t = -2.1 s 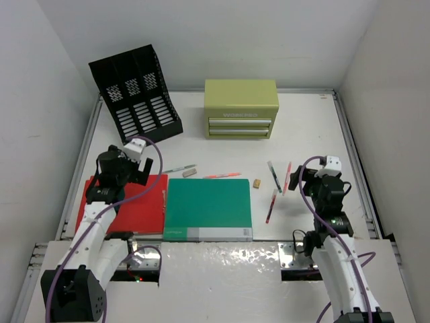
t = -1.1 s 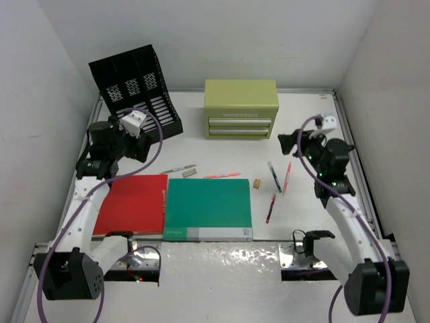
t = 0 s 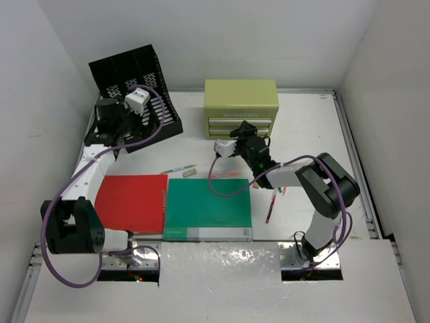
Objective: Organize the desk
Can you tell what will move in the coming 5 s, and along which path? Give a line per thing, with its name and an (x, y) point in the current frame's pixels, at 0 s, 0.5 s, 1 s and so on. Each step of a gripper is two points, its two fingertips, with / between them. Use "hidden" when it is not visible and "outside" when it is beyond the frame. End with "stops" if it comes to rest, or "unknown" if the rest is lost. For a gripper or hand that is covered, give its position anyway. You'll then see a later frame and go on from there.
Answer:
robot's left gripper: (134, 115)/(156, 126) (134, 116)/(156, 127) (134, 116)/(156, 128) (133, 117)/(156, 128) (133, 117)/(155, 128) (133, 117)/(155, 128) (137, 122)/(157, 134) (170, 154)/(176, 164) (175, 165)/(178, 170) (177, 163)/(178, 164) (208, 118)/(208, 120)
robot's right gripper: (241, 133)/(244, 122) (240, 130)/(241, 117) (241, 128)/(241, 119) (241, 120)/(241, 120) (242, 130)/(242, 129) (243, 140)/(243, 138) (242, 148)/(249, 133) (238, 152)/(256, 130) (251, 159)/(272, 143) (257, 157)/(279, 144) (278, 150)/(302, 147)

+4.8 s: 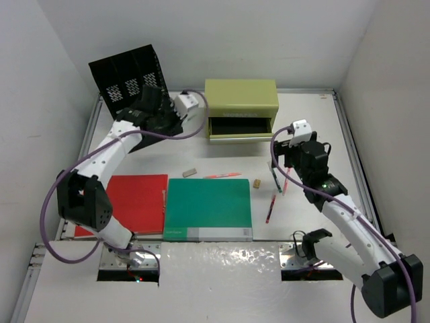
pink pen: (287, 178) (287, 178) (287, 178) (291, 173) hidden hidden (236, 131) (236, 131) (236, 131) (236, 131) hidden
orange pen: (222, 176) (222, 176) (222, 176) (222, 176) (222, 176) (222, 176) (222, 176) (222, 176) (222, 176) (222, 176) (228, 160)
robot's left gripper: (182, 128)/(183, 129) (229, 126)/(229, 128) (229, 120)/(233, 133) (223, 118)/(229, 133) (204, 161)/(208, 176) (196, 171)/(199, 185) (197, 173)/(199, 188) (224, 167)/(226, 177) (229, 169)/(232, 178) (228, 176)/(229, 177) (232, 167)/(233, 169)
robot's right gripper: (272, 150)/(297, 144) (290, 159)/(308, 162) (287, 168)/(302, 172) (291, 170)/(292, 170) (302, 147)/(303, 148) (242, 110)/(242, 110) (231, 124)/(237, 109) (258, 115)/(276, 104) (269, 133)/(287, 125) (271, 136)/(289, 129) (296, 137)/(314, 138)

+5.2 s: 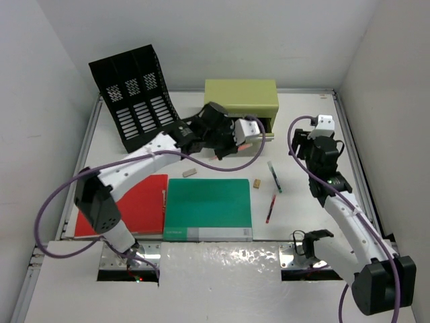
dark green pen: (275, 177) (275, 177) (275, 177) (276, 177) (284, 174) (296, 153) hidden (239, 130) stops
robot's left gripper: (237, 150)/(238, 152) (246, 129)/(247, 130) (244, 121)/(244, 123) (242, 117)/(245, 128) (240, 118)/(245, 132) (224, 114)/(232, 128) (170, 117)/(183, 128) (166, 124)/(179, 134) (167, 129)/(179, 139) stops
robot's right gripper: (294, 139)/(312, 140) (279, 155)/(294, 156) (272, 172)/(283, 173) (271, 170)/(280, 171) (283, 173)/(283, 173) (291, 133)/(291, 133) (237, 123)/(237, 122) (236, 120)/(249, 101) (260, 197)/(275, 190) (266, 201)/(269, 200) (280, 183)/(281, 183)

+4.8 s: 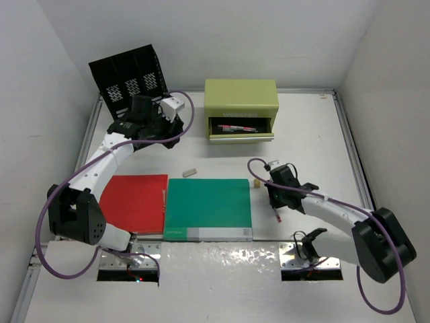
dark red pen: (273, 206) hidden hidden (235, 128) (235, 128) hidden hidden hidden hidden hidden hidden
robot's left gripper: (167, 130)/(179, 140) (166, 129)/(179, 139) (163, 129)/(176, 138) (162, 129)/(175, 139) (158, 134)/(171, 143) (155, 133)/(169, 143) (155, 134)/(168, 144) (154, 134)/(167, 144) (154, 134)/(167, 144) (156, 136)/(169, 146) (159, 138)/(172, 148)
robot's right gripper: (271, 202)/(272, 202) (269, 128)/(269, 128) (238, 123)/(238, 122) (237, 120)/(238, 111) (238, 147)/(238, 147) (231, 139)/(231, 139) (234, 126)/(234, 126) (233, 125)/(234, 124) (234, 123)/(234, 123) (226, 143)/(230, 131) (234, 141)/(234, 128)

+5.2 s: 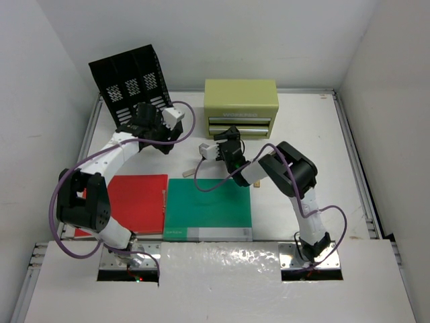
green toolbox bottom drawer: (239, 133) (239, 132) (239, 131) (239, 135) (240, 141) stops
robot's left gripper: (160, 137)/(172, 147) (161, 138)/(173, 148) (161, 138)/(173, 148) (160, 138)/(172, 148) (161, 138)/(173, 149) (168, 145)/(179, 155) (187, 164)/(194, 175) (191, 170)/(193, 173) (199, 146)/(201, 149) (236, 140)/(237, 143) (230, 136)/(235, 146)
robot's right gripper: (234, 139)/(233, 127) (232, 131)/(232, 124) (233, 127)/(233, 125) (233, 138)/(233, 136) (235, 150)/(235, 148) (235, 155)/(238, 140) (238, 163)/(256, 147) (257, 168)/(278, 159) (262, 176)/(276, 174) (259, 178)/(270, 178) (255, 182)/(266, 181)

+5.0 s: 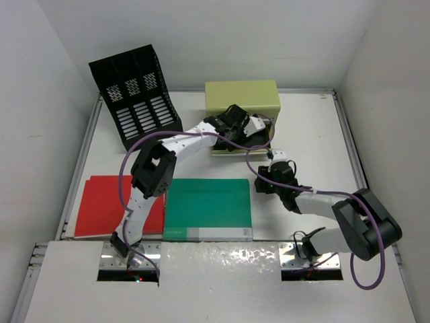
green toolbox bottom drawer: (242, 143) (242, 143) (242, 143) (242, 143) (242, 143) (242, 143) (242, 143) (241, 138) (240, 134) stops
robot's left gripper: (230, 136)/(235, 146) (228, 131)/(234, 142) (192, 134)/(200, 144) (169, 146)/(178, 156) (164, 148)/(174, 157) (165, 148)/(175, 157) (166, 148)/(175, 157) (167, 150)/(176, 159) (167, 151)/(176, 160) (167, 153)/(176, 162) (164, 162)/(172, 173)
robot's right gripper: (255, 182)/(266, 181) (255, 180)/(261, 179) (260, 180)/(263, 179) (247, 131)/(249, 129) (234, 135)/(240, 128) (240, 143)/(240, 143) (236, 164)/(236, 164) (241, 139)/(241, 139) (243, 132)/(243, 132) (242, 143)/(247, 139) (243, 194)/(257, 188)

